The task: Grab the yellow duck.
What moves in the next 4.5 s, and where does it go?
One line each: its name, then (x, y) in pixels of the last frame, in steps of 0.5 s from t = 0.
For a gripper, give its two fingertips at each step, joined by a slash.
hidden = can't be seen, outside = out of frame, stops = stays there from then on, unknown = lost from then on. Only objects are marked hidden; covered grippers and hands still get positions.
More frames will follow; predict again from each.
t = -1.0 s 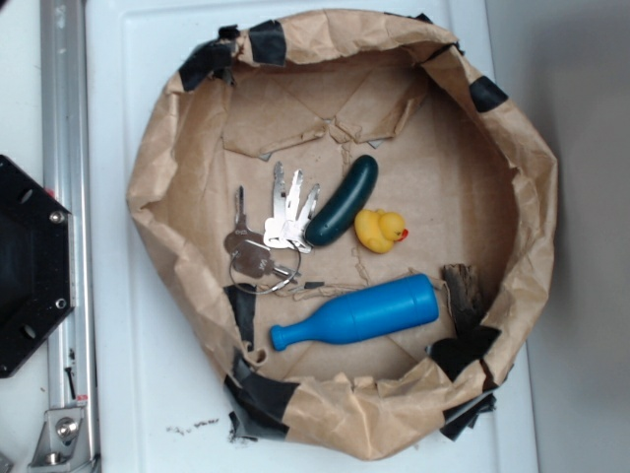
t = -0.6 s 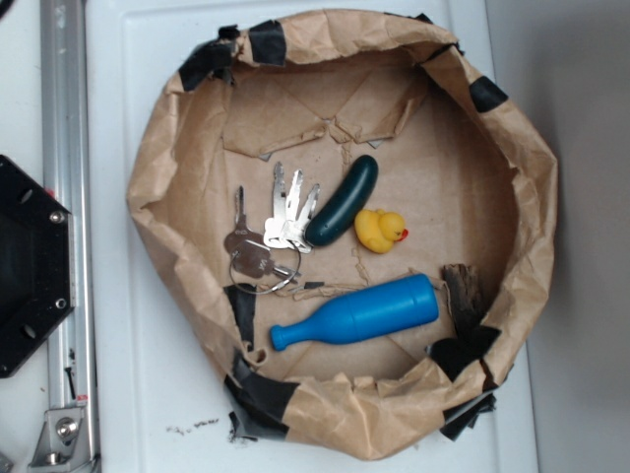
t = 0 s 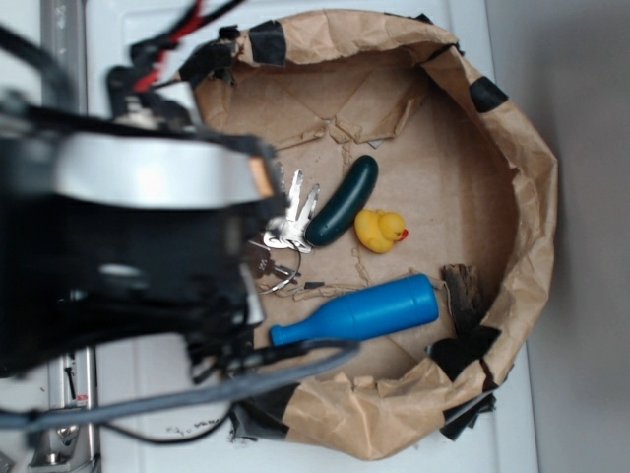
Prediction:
yellow rubber duck: (380, 231) (380, 231) hidden hidden (384, 231) (369, 241) (367, 239) hidden hidden hidden
blue plastic bottle: (358, 311) (358, 311) (360, 317) (360, 318) (358, 310) (364, 337) (364, 340) (362, 331) (360, 322) (358, 312)
black robot gripper: (224, 288)/(183, 140) (339, 264)/(335, 149) (373, 254)/(379, 150) (384, 243)/(391, 149) (394, 238)/(396, 150) (335, 279)/(355, 180) (338, 273)/(354, 190) (333, 259)/(344, 198) (327, 246)/(335, 205) (305, 195)/(317, 140)

